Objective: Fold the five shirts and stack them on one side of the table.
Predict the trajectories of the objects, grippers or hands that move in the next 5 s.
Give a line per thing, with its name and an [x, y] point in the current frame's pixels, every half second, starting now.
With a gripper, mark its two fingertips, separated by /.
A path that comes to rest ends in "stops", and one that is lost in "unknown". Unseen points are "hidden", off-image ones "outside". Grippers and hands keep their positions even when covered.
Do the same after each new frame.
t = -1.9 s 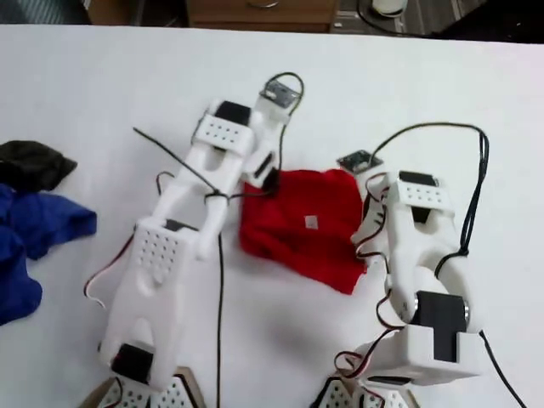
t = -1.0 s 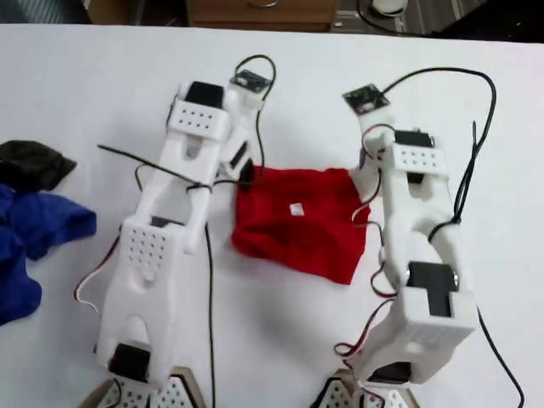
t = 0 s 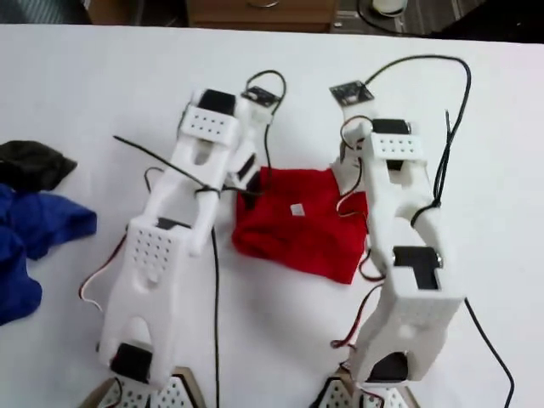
red shirt: [302, 219] [310, 221] [318, 222] [318, 224] [315, 224] [314, 224] [314, 224] [311, 224] stops
left gripper: [244, 192]/[240, 192] [278, 202]/[274, 201] [294, 213]/[290, 212] [294, 228]/[290, 226] [295, 216]/[291, 214] [270, 187]/[266, 185] [266, 182]/[262, 181] [253, 179]/[249, 178] [247, 177]/[243, 176] stops
right gripper: [344, 191]/[348, 190] [349, 195]/[354, 194] [356, 194]/[360, 193] [354, 196]/[359, 196] [366, 190]/[370, 190] [372, 202]/[376, 202] [355, 234]/[359, 233] [314, 254]/[318, 251] [304, 257]/[307, 254] [282, 248]/[285, 246] [269, 240]/[273, 238]

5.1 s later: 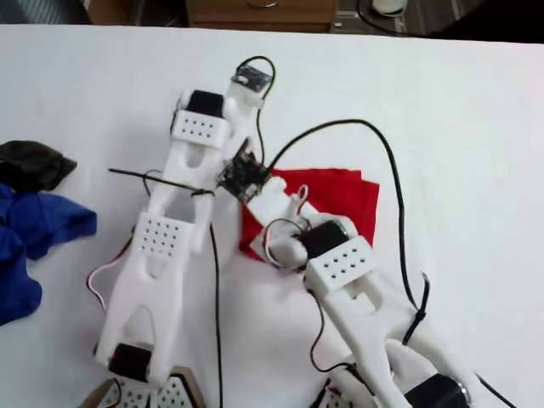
left gripper: [243, 175]/[239, 174] [243, 175]/[239, 174] [236, 173]/[232, 172] [228, 171]/[224, 170] [228, 169]/[224, 168] [230, 202]/[226, 201] [245, 230]/[240, 228] [250, 207]/[245, 206] [262, 221]/[257, 219] [271, 239]/[267, 236] [248, 227]/[243, 225]
right gripper: [267, 239]/[270, 236] [256, 240]/[259, 237] [273, 227]/[277, 225] [290, 215]/[294, 212] [333, 178]/[337, 177] [333, 179]/[337, 178] [340, 182]/[344, 181] [340, 182]/[344, 181] [340, 182]/[344, 181] [338, 181]/[342, 180] [335, 177]/[340, 175]

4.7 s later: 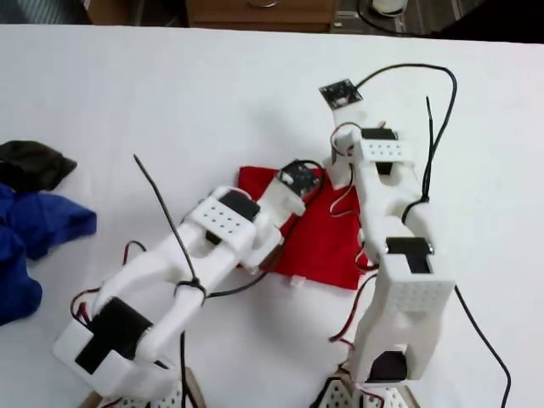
red shirt: [303, 224] [302, 224] [302, 224] [302, 224] [302, 224] [304, 224] [356, 212] [406, 209] [437, 211] [445, 214] [445, 214]
left gripper: [271, 243]/[267, 241] [232, 217]/[227, 215] [193, 190]/[188, 190] [168, 180]/[163, 180] [153, 180]/[148, 180] [141, 180]/[136, 181] [141, 180]/[136, 181] [149, 180]/[144, 181] [154, 181]/[149, 181] [155, 181]/[150, 181] [151, 188]/[146, 188]
right gripper: [337, 180]/[341, 179] [334, 175]/[340, 172] [332, 170]/[339, 164] [326, 173]/[333, 167] [318, 182]/[323, 176] [314, 189]/[318, 184] [379, 184]/[383, 180] [436, 188]/[439, 185] [468, 192]/[472, 190] [450, 169]/[459, 166] [415, 165]/[425, 161]

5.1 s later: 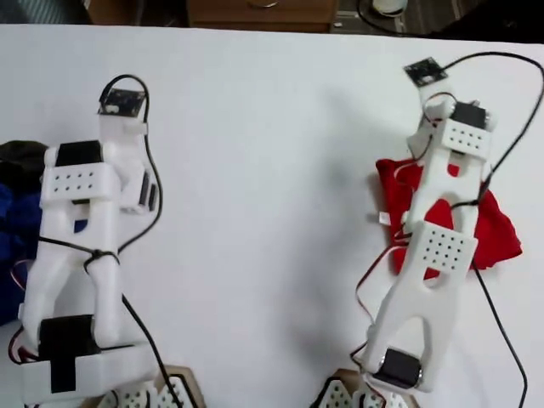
blue shirt with white print: [26, 245] [26, 245] [26, 245] [26, 245] [26, 245] [26, 245] [26, 245] [51, 229] [94, 203] [136, 177] [209, 208]
left gripper: [150, 190]/[145, 190] [149, 190]/[144, 190] [149, 190]/[144, 190] [143, 186]/[138, 186] [129, 176]/[124, 176] outside outside outside outside [146, 146]/[140, 146] [218, 176]/[200, 170]
right gripper: [408, 166]/[418, 161] [426, 169]/[434, 166] [437, 171]/[445, 168] [448, 168]/[455, 165] [457, 158]/[465, 156] [390, 139]/[400, 136] [337, 166]/[346, 162] [336, 196]/[345, 192] [355, 206]/[365, 202] [375, 216]/[385, 212] [388, 221]/[398, 219]

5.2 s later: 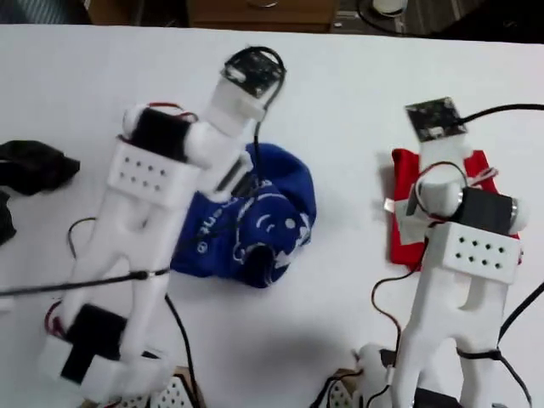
blue shirt with white print: [239, 220] [239, 220] [239, 220] [248, 212] [261, 201] [269, 200] [274, 200] [275, 199] [280, 191] [267, 176] [260, 171]
left gripper: [247, 188]/[224, 179] [75, 165]/[51, 173] outside outside outside outside [39, 240]/[23, 256] [31, 250]/[15, 265] stops
right gripper: [394, 224]/[404, 221] [321, 221]/[331, 215] [230, 243]/[236, 237] [249, 209]/[253, 205] [301, 156]/[306, 153] [284, 165]/[292, 159] [235, 203]/[246, 192] [211, 250]/[218, 239] [241, 221]/[245, 218] [241, 189]/[246, 185] [252, 164]/[258, 159]

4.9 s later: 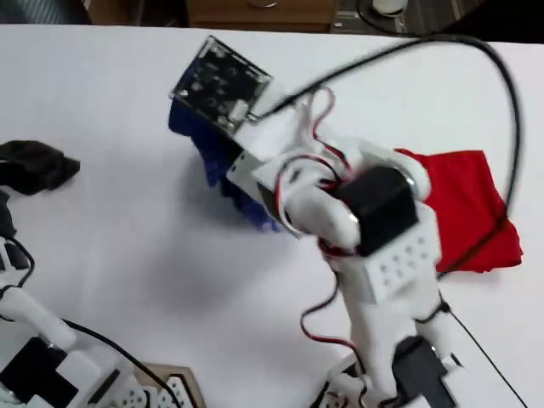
blue shirt with white print: [257, 165] [272, 193] [273, 202] [273, 202] [273, 202] [275, 194] [286, 176] [300, 177] [305, 186] [302, 192] [293, 185]
left gripper: [31, 250]/[15, 265] [31, 250]/[15, 265] [52, 230]/[35, 245] [68, 237]/[49, 251] [68, 237]/[49, 251] [68, 237]/[49, 251] [118, 227]/[97, 231] [176, 195]/[153, 192] [223, 181]/[200, 174] [249, 176]/[239, 173] [240, 161]/[234, 160]
right gripper: [241, 163]/[247, 158] [293, 168]/[300, 163] [313, 167]/[326, 158] [247, 183]/[259, 172] [281, 167]/[287, 162] [287, 143]/[292, 139] [310, 126]/[316, 122] [336, 137]/[342, 133] [349, 154]/[355, 150] [347, 166]/[353, 162] [351, 165]/[357, 160]

